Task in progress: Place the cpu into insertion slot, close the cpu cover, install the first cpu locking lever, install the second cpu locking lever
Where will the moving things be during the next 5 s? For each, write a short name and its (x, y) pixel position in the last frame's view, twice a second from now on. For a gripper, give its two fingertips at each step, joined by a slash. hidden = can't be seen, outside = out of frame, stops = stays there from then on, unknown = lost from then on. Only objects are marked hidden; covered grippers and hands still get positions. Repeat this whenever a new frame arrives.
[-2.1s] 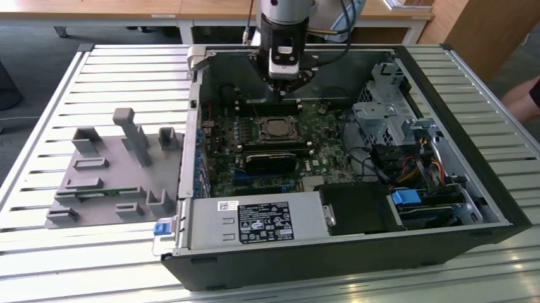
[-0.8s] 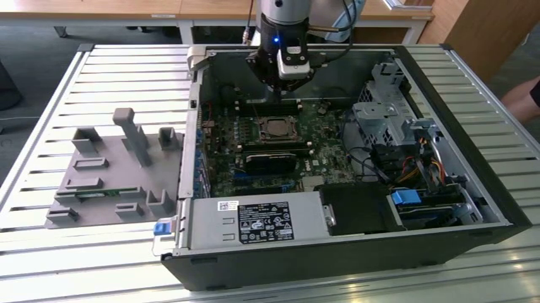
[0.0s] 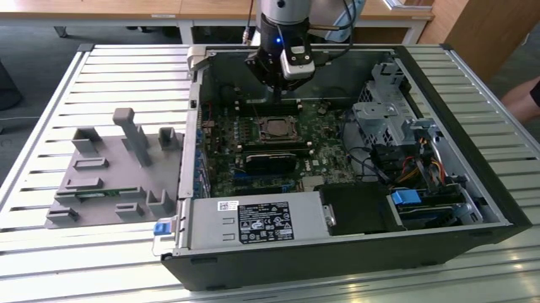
gripper: (276, 107)/(276, 107) (276, 107)/(276, 107) (276, 107)/(276, 107) (276, 107)/(276, 107) (276, 107)/(275, 107) (276, 107)/(275, 107) (275, 107)/(275, 108) (274, 108)/(274, 108) (270, 108)/(270, 108) (267, 108)/(267, 108) (262, 110)/(261, 110)

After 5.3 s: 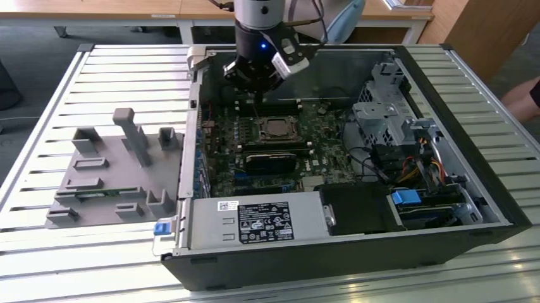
gripper: (257, 111)/(257, 111) (251, 112)/(251, 112) (250, 113)/(249, 113) (247, 113)/(247, 113) (247, 113)/(246, 113) stops

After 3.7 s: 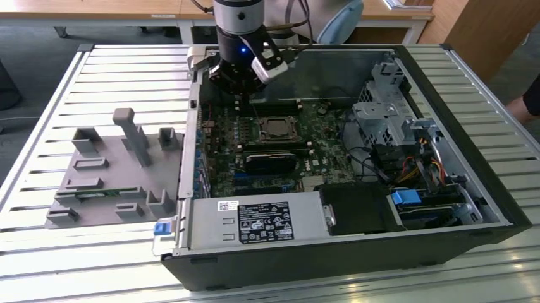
metal CPU locking lever: (255, 108) (255, 108) (255, 108) (255, 108) (255, 108) (255, 108) (256, 107) (257, 107) (259, 106) (265, 108) (271, 111)
gripper: (245, 112)/(245, 112) (245, 111)/(244, 111) (244, 110)/(244, 110) (244, 109)/(244, 109) (245, 109)/(244, 109) (247, 108)/(247, 108) (250, 108)/(250, 108) (252, 108)/(252, 108) (255, 108)/(254, 108) (258, 108)/(257, 108) (261, 108)/(261, 108)

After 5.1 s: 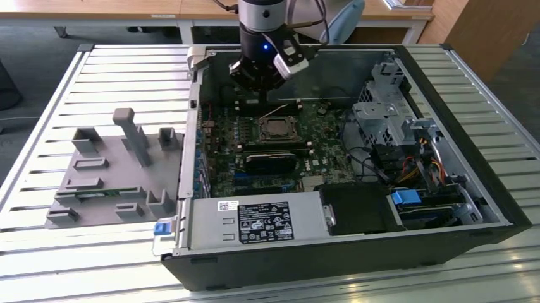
gripper: (262, 108)/(262, 108) (262, 108)/(262, 108) (264, 109)/(264, 109) (267, 111)/(266, 111) (268, 112)/(268, 112) (269, 112)/(269, 112) (272, 112)/(271, 112) (273, 111)/(272, 111) stops

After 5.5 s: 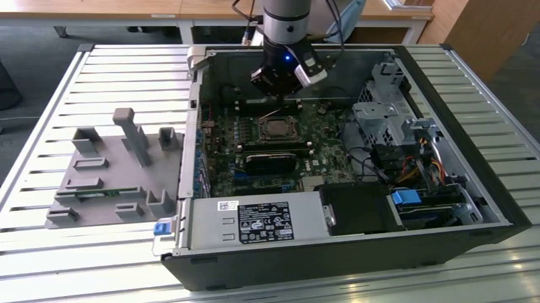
gripper: (278, 111)/(278, 111) (279, 112)/(279, 112) (281, 114)/(280, 114) (281, 116)/(281, 116) (281, 117)/(281, 117) (282, 120)/(282, 120) (282, 121)/(282, 121) (282, 122)/(282, 122) (282, 120)/(282, 120) (282, 117)/(282, 117) (283, 115)/(282, 115)

